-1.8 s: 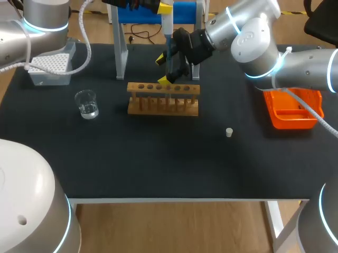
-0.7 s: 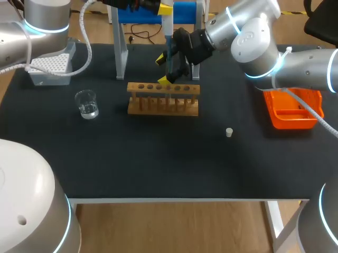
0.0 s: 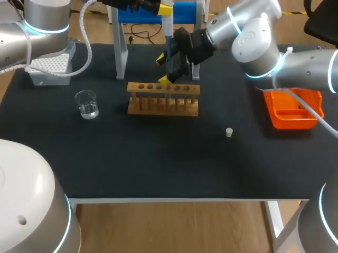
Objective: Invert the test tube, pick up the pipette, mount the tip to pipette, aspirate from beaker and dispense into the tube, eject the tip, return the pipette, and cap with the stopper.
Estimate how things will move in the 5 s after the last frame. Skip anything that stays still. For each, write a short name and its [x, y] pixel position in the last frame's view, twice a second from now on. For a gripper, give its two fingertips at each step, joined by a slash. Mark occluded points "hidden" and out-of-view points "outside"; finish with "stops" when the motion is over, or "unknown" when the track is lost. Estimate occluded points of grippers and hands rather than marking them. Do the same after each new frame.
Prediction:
robot's right gripper: [158, 82]/[156, 65] [165, 81]/[162, 63] [178, 73]/[176, 55] [194, 53]/[195, 33] [202, 30]/[205, 10] [202, 31]/[206, 10] [208, 17]/outside outside outside outside outside

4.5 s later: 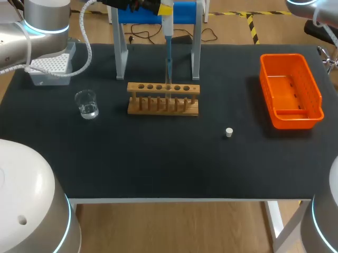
robot's right gripper: outside outside outside outside outside outside outside outside [204, 30]/[205, 9] [199, 68]/[198, 47] [183, 78]/[181, 59]

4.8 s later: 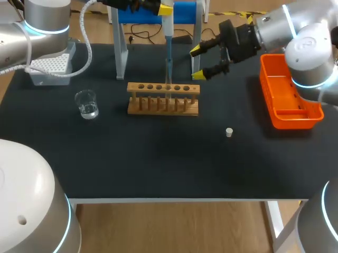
white and blue pipette: [168, 25] [168, 25] [168, 25] [168, 25] [168, 25] [168, 25] [168, 21] [169, 18] [169, 14] [169, 10] [170, 6]
robot's left gripper: [173, 6]/[173, 10] [173, 6]/[173, 10] [173, 6]/[173, 10] [173, 6]/[173, 10] [173, 6]/[173, 10] [173, 6]/[173, 10] [177, 2]/[177, 6] outside/[178, 2] outside outside outside
robot's right gripper: [191, 76]/[189, 56] [174, 80]/[171, 61] [166, 84]/[164, 67] [161, 87]/[160, 69] stops

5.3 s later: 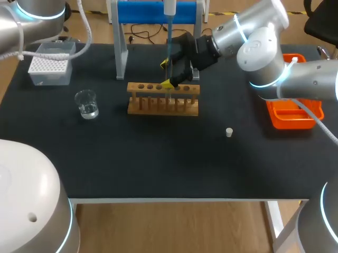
white and blue pipette: [170, 3] [162, 1] [139, 21] [150, 57] [162, 66] [165, 70] stops
robot's left gripper: outside outside [146, 3]/[146, 7] [156, 40]/[156, 46] [167, 51]/[168, 57] [170, 55]/[172, 61] stops
robot's right gripper: [161, 86]/[160, 69] [161, 86]/[160, 69] [161, 86]/[160, 69] [161, 86]/[160, 69] [161, 86]/[160, 69] [161, 86]/[160, 69] [161, 86]/[160, 69] [165, 84]/[164, 66] [188, 88]/[186, 69] [205, 96]/[200, 73] [197, 95]/[189, 73]

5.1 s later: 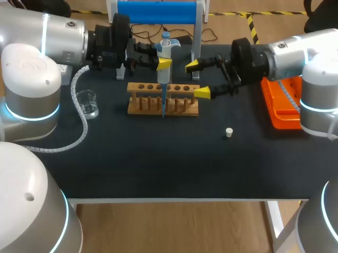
white and blue pipette: [165, 70] [165, 70] [165, 70] [165, 70] [165, 70] [165, 70] [165, 70] [165, 70] [167, 70] [178, 67] [211, 58]
robot's left gripper: [170, 54]/[171, 61] [170, 54]/[171, 61] [170, 54]/[171, 61] [170, 54]/[171, 61] [170, 54]/[171, 61] [170, 54]/[171, 61] [170, 54]/[171, 61] [170, 54]/[171, 61] [170, 55]/[171, 61] [168, 47]/[173, 69] [168, 47]/[173, 69]
robot's right gripper: [193, 93]/[184, 72] [179, 85]/[171, 65] [171, 89]/[166, 68] [163, 87]/[160, 66] [157, 83]/[154, 63] [154, 82]/[150, 63] [154, 78]/[151, 66] [153, 77]/[150, 67] [152, 74]/[151, 68] [163, 72]/[162, 66] [199, 59]/[197, 54]

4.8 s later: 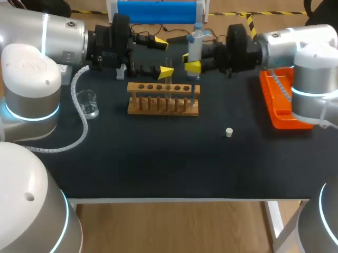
white and blue pipette: [194, 62] [235, 53] [273, 45] [295, 43] [305, 44] [307, 49] [304, 51] stops
robot's left gripper: [168, 47]/[173, 69] [168, 47]/[173, 69] [168, 47]/[173, 69] [168, 47]/[173, 69] [168, 47]/[173, 69] [168, 47]/[173, 69] [168, 47]/[173, 69] [168, 47]/[173, 69] [168, 47]/[173, 69] [182, 37]/[189, 58] [215, 17]/[225, 35]
robot's right gripper: [183, 66]/[181, 60] [225, 51]/[223, 46] [264, 46]/[261, 41] [285, 45]/[282, 40] [295, 47]/[292, 42] [298, 52]/[295, 47] [295, 54]/[292, 49] stops

